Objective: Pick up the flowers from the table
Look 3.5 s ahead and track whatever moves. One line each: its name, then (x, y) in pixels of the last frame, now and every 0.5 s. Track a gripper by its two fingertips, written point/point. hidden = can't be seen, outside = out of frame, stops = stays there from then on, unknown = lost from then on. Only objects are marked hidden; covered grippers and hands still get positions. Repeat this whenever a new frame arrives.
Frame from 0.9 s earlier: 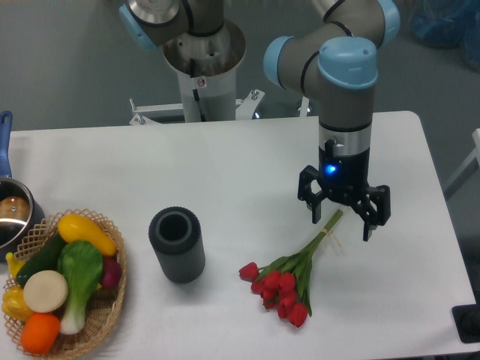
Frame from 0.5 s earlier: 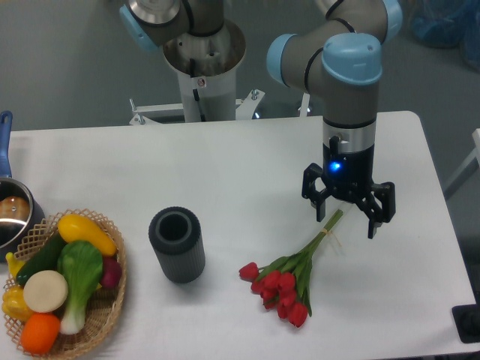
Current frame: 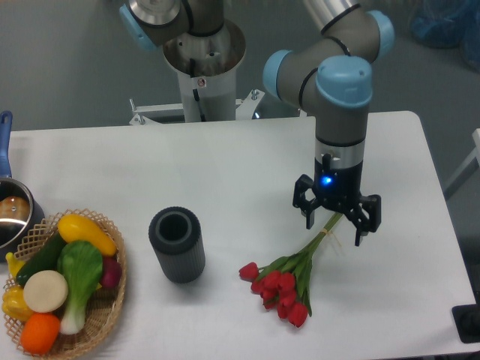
gripper: (359, 241)/(314, 226) (345, 242)/(308, 223) (323, 266)/(287, 245) (315, 270)/(281, 248) (309, 272)/(281, 254) (306, 270)/(291, 262) (306, 267)/(301, 264) (316, 268)/(310, 265)

